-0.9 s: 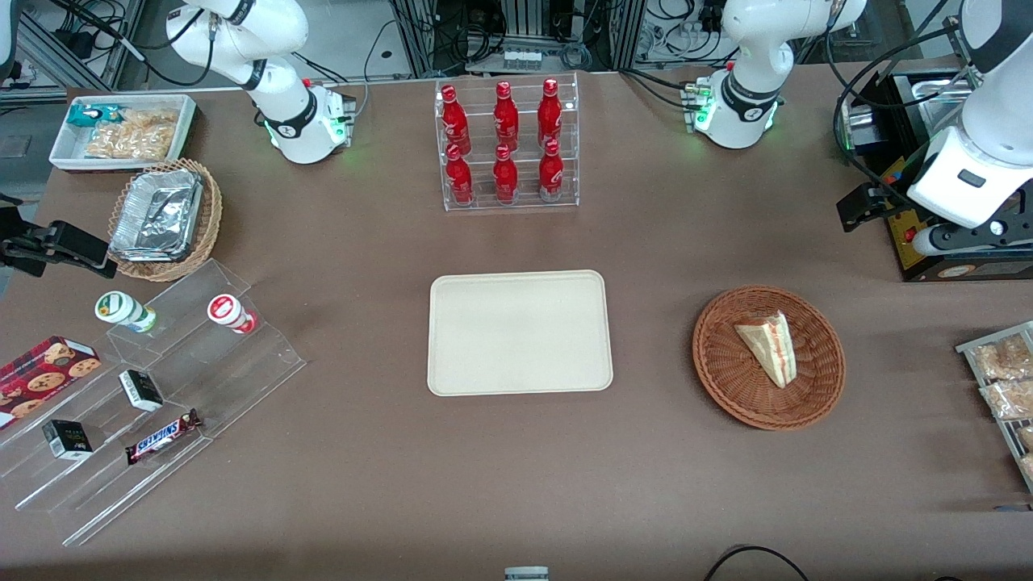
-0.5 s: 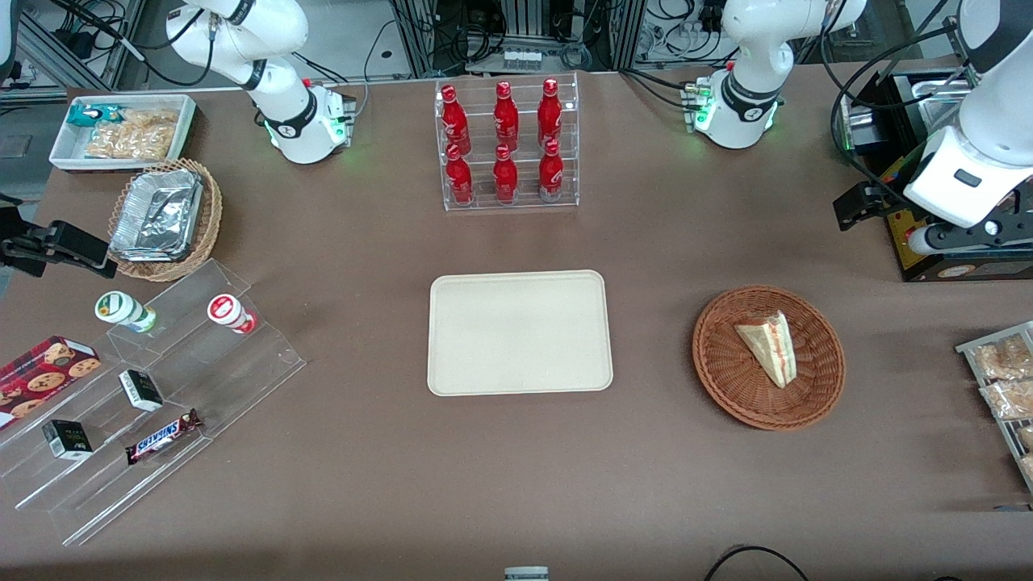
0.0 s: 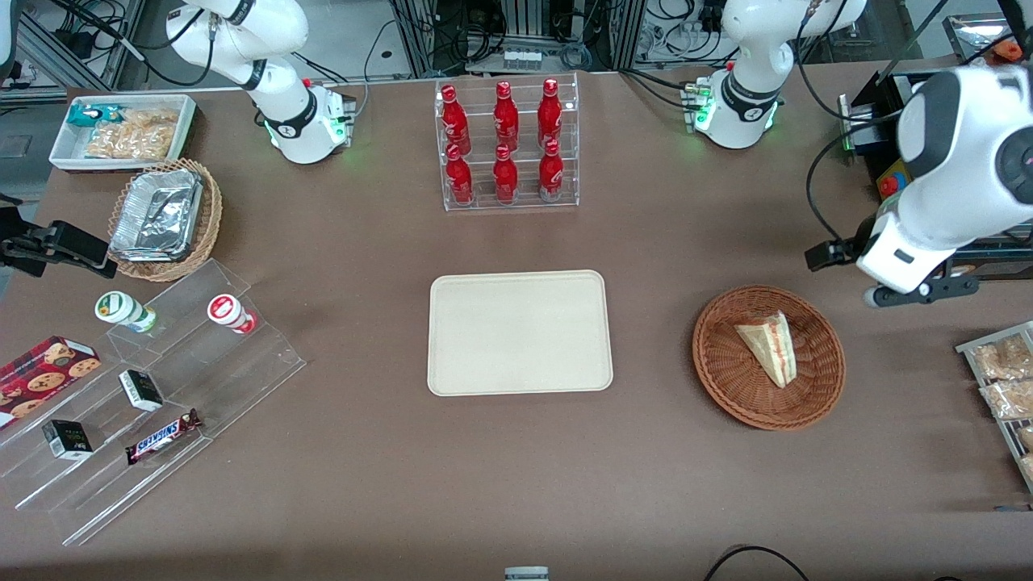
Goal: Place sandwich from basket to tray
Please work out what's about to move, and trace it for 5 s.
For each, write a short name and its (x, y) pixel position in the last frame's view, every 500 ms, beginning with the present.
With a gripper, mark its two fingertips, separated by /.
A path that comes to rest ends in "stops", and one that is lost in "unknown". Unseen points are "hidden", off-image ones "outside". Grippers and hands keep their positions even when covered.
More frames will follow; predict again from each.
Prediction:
triangular sandwich: (770, 345) (770, 345) (770, 345) (769, 347) (751, 349) (686, 337) (628, 329) (582, 328) (537, 326) (526, 326) (526, 326)
gripper: (814, 267)/(870, 258) (788, 322)/(828, 301) (778, 342)/(812, 317) (752, 355)/(784, 330) (754, 349)/(768, 339) (720, 337)/(728, 333) (598, 297)/(605, 295) (536, 309)/(543, 307) (519, 314)/(536, 310) (523, 348)/(566, 335) (620, 371)/(665, 343)

